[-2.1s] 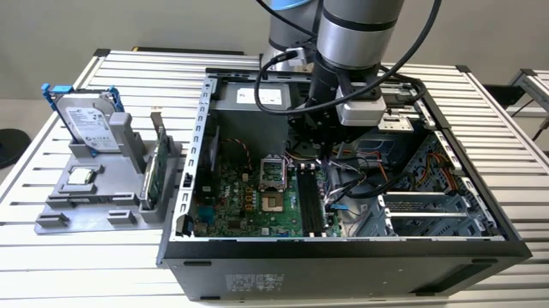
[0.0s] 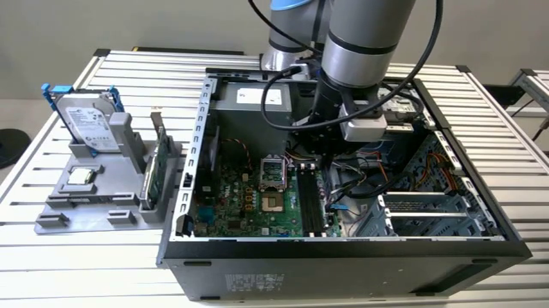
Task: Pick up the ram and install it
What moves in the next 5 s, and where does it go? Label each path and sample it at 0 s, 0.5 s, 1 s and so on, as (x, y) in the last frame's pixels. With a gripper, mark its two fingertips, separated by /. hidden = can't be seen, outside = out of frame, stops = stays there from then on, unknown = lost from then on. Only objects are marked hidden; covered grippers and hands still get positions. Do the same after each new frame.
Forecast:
RAM stick: (327, 184) (326, 185) (326, 186) (325, 187) (325, 188) (324, 189) (324, 190) (323, 193) stops
gripper: (323, 167)/(323, 167) (323, 170)/(323, 170) (321, 172)/(321, 172) (321, 173)/(321, 173) (321, 173)/(321, 173) (321, 174)/(321, 174) (321, 177)/(321, 177) (320, 180)/(320, 180) stops

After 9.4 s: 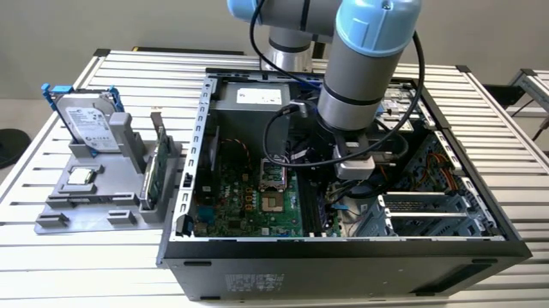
gripper: (319, 193)/(319, 193) (318, 194)/(318, 194) (318, 194)/(318, 194) (318, 195)/(318, 195) (318, 195)/(318, 195) (296, 190)/(343, 191) (296, 191)/(343, 191) (296, 187)/(344, 187) (298, 181)/(347, 181) (298, 179)/(348, 179) (321, 183)/(321, 183)

